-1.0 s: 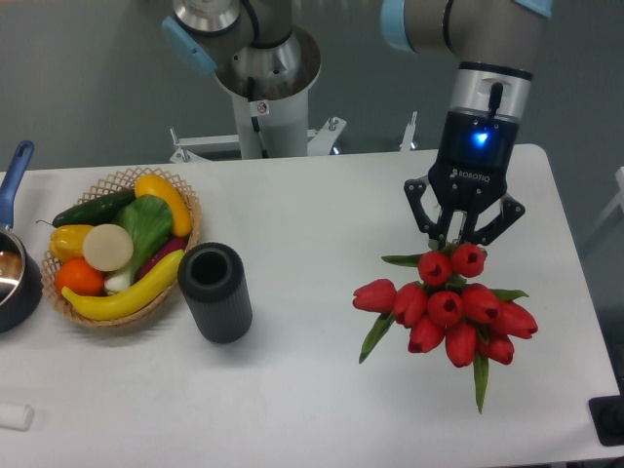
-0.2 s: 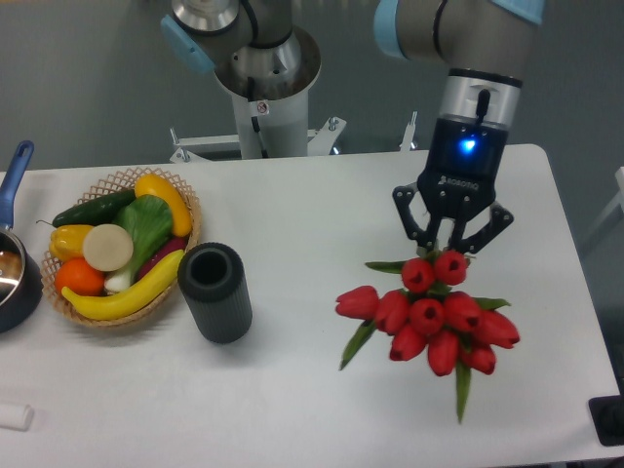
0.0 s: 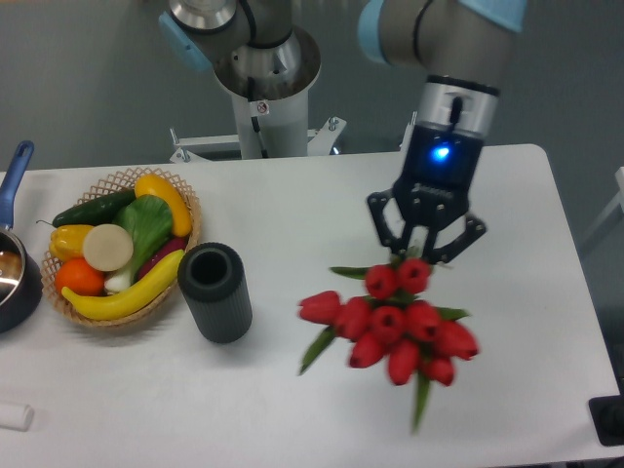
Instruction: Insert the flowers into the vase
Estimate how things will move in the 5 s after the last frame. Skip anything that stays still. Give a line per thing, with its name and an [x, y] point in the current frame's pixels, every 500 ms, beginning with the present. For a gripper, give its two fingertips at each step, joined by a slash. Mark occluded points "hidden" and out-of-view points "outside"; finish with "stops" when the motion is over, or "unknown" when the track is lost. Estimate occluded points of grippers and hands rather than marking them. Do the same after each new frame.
red tulip bouquet: [391, 324] [261, 292] [176, 229] [141, 182] [132, 194] [144, 220] [156, 235] [168, 250] [176, 262] [185, 267] [190, 268]
gripper: [418, 289]/[399, 284] [308, 296]/[290, 285] [214, 248]/[202, 234] [176, 219]/[165, 205] [167, 229]/[156, 213] [178, 252]/[168, 236] [187, 260]/[177, 245] [197, 271]/[186, 256] [200, 278]/[188, 262] [210, 286]/[189, 257] [237, 290]/[200, 241]

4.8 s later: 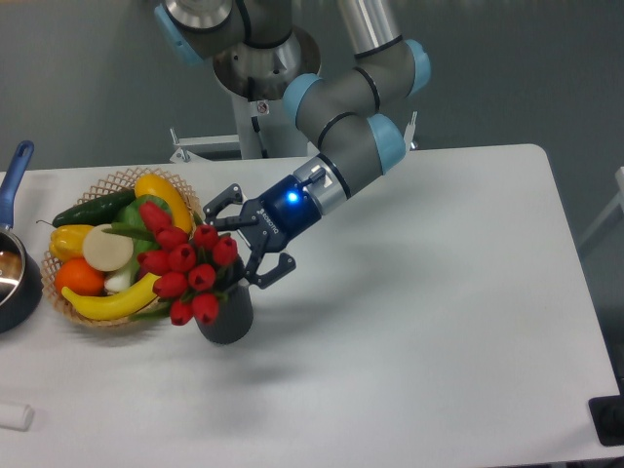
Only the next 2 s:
gripper: [229, 291]/[194, 243] [258, 279]/[217, 233] [289, 259]/[243, 224] [443, 212]/[384, 200] [508, 146]/[447, 133]

